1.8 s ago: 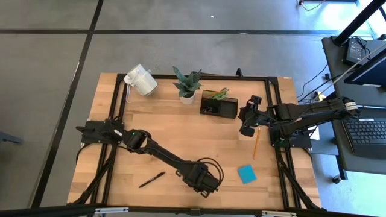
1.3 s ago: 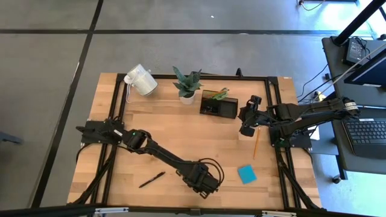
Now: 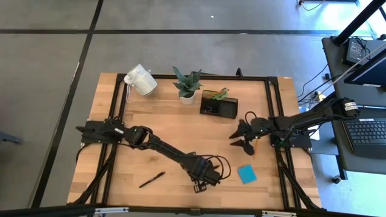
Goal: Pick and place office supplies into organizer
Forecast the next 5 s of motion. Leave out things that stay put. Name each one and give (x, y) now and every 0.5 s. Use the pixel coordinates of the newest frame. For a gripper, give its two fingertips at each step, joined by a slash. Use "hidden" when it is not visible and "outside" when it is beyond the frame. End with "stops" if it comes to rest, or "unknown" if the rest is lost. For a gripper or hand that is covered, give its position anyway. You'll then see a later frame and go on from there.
dark slim pen: hidden (217, 154) (220, 152) (224, 149) (227, 145) (227, 143) (227, 141) (227, 122) (223, 100) (216, 94) (214, 94)
robot's left gripper: (196, 170)/(196, 170) (201, 159)/(201, 160) (208, 153)/(208, 154) (213, 152)/(213, 153) (214, 150)/(214, 151) (215, 150)/(215, 150) (211, 146)/(212, 150) (195, 136)/(197, 140) (189, 139)/(190, 143) (189, 137)/(190, 141) (186, 135)/(187, 138)
robot's right gripper: (230, 145)/(229, 139) (233, 154)/(230, 148) (231, 151)/(229, 144) (231, 149)/(229, 142) (232, 150)/(230, 143) (232, 148)/(231, 146) (231, 147)/(231, 145) (228, 126)/(228, 124) (230, 99)/(230, 97) (221, 95)/(221, 93) (218, 93)/(219, 91)

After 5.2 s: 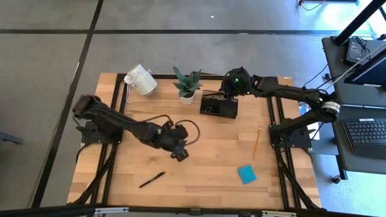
black pen: (152, 180) (152, 180) (152, 180) (152, 180) (152, 180) (152, 180) (152, 180) hidden hidden (188, 166) (200, 160)
robot's left gripper: (186, 138)/(187, 141) (185, 152)/(185, 156) (186, 157)/(186, 162) (186, 165)/(185, 170) (160, 173)/(161, 178) (142, 190)/(145, 195) (139, 184)/(142, 188) (141, 185)/(142, 187) (150, 177)/(150, 178) (170, 168)/(170, 169) (190, 161)/(190, 162)
robot's right gripper: (218, 94)/(219, 90) (219, 92)/(221, 86) (209, 103)/(211, 93) (205, 140)/(203, 129) (206, 139)/(205, 128) (206, 137)/(205, 126) (206, 137)/(205, 126) (206, 137)/(205, 126) (210, 143)/(209, 133) (219, 150)/(217, 141) (220, 153)/(217, 143)

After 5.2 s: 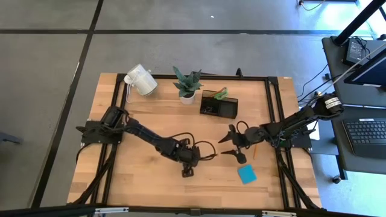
black pen: (206, 157) (207, 156) (209, 155) (210, 154) (213, 140) (217, 117) (221, 93) (215, 94) (213, 95) stops
robot's left gripper: (194, 159)/(195, 159) (196, 156)/(196, 156) (196, 156)/(196, 157) (196, 156)/(196, 157) (187, 150)/(188, 155) (175, 145)/(176, 150) (173, 149)/(175, 154) (173, 149)/(175, 154) (174, 148)/(175, 153) (175, 146)/(176, 150) (184, 143)/(185, 148)
robot's right gripper: (221, 154)/(218, 143) (215, 158)/(212, 148) (212, 157)/(211, 151) (212, 155)/(211, 153) (214, 147)/(214, 145) (223, 114)/(223, 112) (226, 96)/(227, 94) (218, 97)/(218, 95) (215, 97)/(216, 92) (222, 94)/(223, 85) (248, 112)/(254, 107)

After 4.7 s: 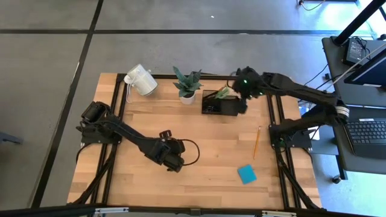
robot's left gripper: (177, 145)/(179, 150) (184, 141)/(185, 146) (185, 141)/(187, 146) (186, 141)/(186, 146) (192, 151)/(192, 156) (197, 158)/(197, 163) (195, 158)/(194, 163) (192, 157)/(191, 162) (183, 154)/(183, 159) (183, 158)/(183, 162) (190, 148)/(190, 150)
robot's right gripper: (231, 100)/(235, 92) (254, 122)/(261, 118) (252, 125)/(258, 123) (250, 133)/(255, 131) (246, 148)/(251, 145) (251, 148)/(257, 147) (252, 150)/(258, 150) (254, 151)/(257, 150) (254, 152)/(254, 151) (249, 153)/(250, 152) (241, 153)/(241, 153)

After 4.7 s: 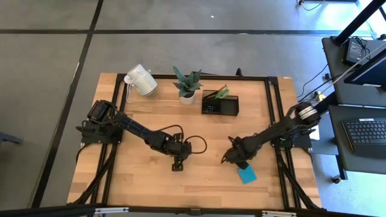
robot's right gripper: (249, 152)/(249, 152) (223, 158)/(223, 158) (213, 161)/(213, 161) (212, 162)/(212, 162) (211, 162)/(211, 162) (211, 163)/(212, 159) (215, 165)/(220, 157) (222, 171)/(227, 164) (224, 169)/(228, 161) (223, 166)/(226, 160) (222, 163)/(224, 160)

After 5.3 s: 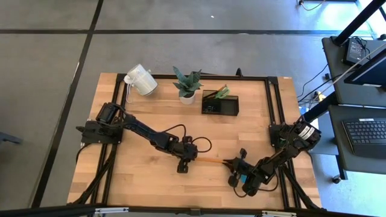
orange pencil: (211, 160) (212, 156) (209, 148) (212, 138) (215, 128) (218, 121) (218, 121) (217, 121) (213, 121) (213, 124) (210, 132)
robot's left gripper: (193, 159)/(193, 159) (191, 155)/(191, 157) (192, 146)/(192, 151) (192, 145)/(193, 150) (195, 130)/(197, 135) (213, 127)/(213, 132) (205, 120)/(204, 124) (206, 115)/(205, 120) (207, 110)/(206, 115) (206, 115)/(206, 116) (207, 123)/(207, 124)
robot's right gripper: (223, 162)/(223, 161) (222, 162)/(223, 161) (219, 155)/(219, 154) (223, 145)/(223, 144) (227, 137)/(227, 136) (229, 131)/(230, 131) (229, 132)/(229, 131) (227, 133)/(228, 132) (224, 132)/(225, 131) (224, 132)/(225, 131) (216, 144)/(220, 136)

